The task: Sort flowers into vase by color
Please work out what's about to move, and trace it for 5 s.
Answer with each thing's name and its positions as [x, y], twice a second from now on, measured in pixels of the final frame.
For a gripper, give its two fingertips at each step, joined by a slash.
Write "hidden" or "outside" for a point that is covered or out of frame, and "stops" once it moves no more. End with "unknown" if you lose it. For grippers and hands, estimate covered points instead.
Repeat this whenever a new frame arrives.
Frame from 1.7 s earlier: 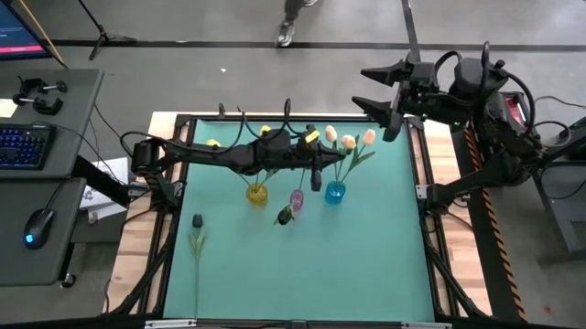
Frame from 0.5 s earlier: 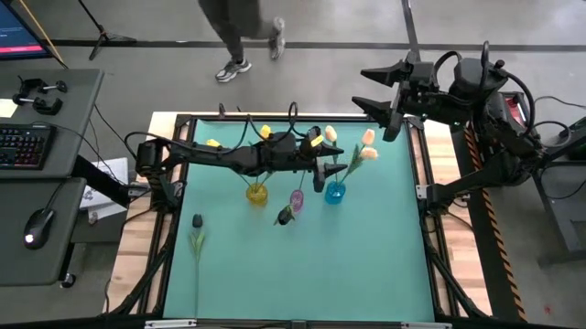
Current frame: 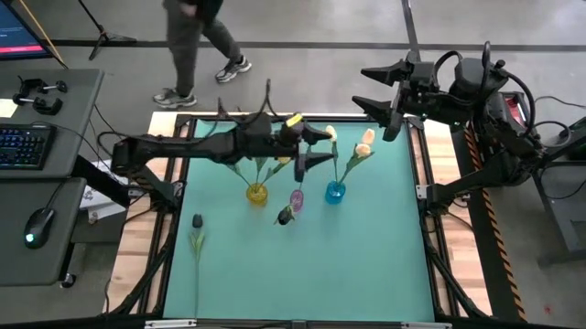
black tulip: [197, 254] [197, 254] [197, 254] [197, 254] [197, 254] [197, 254] [197, 254] [197, 254] [212, 229] [235, 178] [272, 148]
robot's left gripper: [331, 138]/[334, 155] [307, 144]/[307, 161] [272, 134]/[273, 146] [241, 170]/[245, 177] [187, 219]/[198, 226] [185, 238]/[198, 245] [189, 246]/[203, 247] [192, 246]/[204, 247] [223, 233]/[223, 233] [237, 173]/[237, 173] [289, 144]/[289, 144]
robot's right gripper: [353, 97]/[360, 73] [353, 96]/[362, 73] [354, 112]/[363, 90] [356, 124]/[362, 102] [355, 125]/[362, 106] stops

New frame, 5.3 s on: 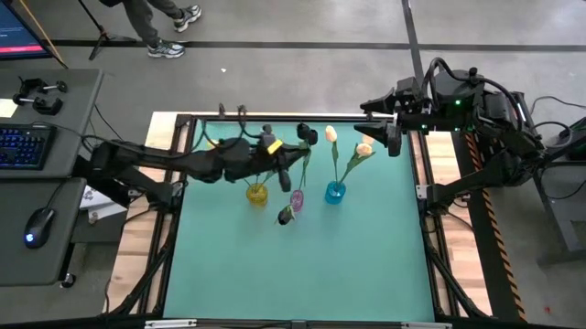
black tulip: [303, 153] [303, 158] [301, 163] [300, 164] [302, 170] [305, 166] stops
robot's left gripper: [307, 148]/[307, 148] [308, 157]/[308, 157] [304, 160]/[304, 160] [303, 163]/[303, 163] [301, 160]/[304, 165] [299, 151]/[304, 163] [269, 141]/[269, 155] [237, 160]/[237, 160] [222, 161]/[222, 161] [224, 168]/[224, 168] [230, 181]/[230, 181]
robot's right gripper: [355, 127]/[360, 109] [355, 127]/[360, 108] [355, 127]/[360, 108] [355, 127]/[360, 108] [355, 126]/[360, 109] [355, 126]/[360, 109] [355, 127]/[360, 108] [360, 138]/[366, 120] [387, 158]/[390, 149] [389, 170]/[389, 169] [379, 179]/[379, 179]

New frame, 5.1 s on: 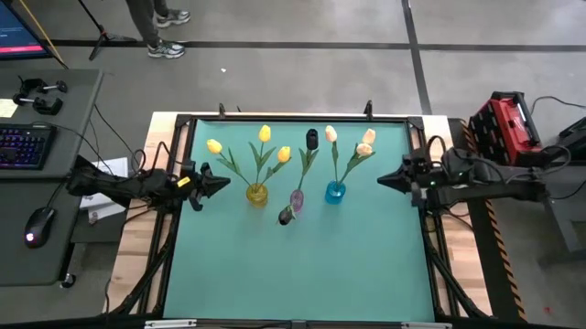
robot's right gripper: [377, 181]/[377, 181] [369, 186]/[369, 186] [366, 196]/[366, 196] [362, 210]/[362, 210] [366, 208]/[366, 208] [370, 200]/[370, 200] stops

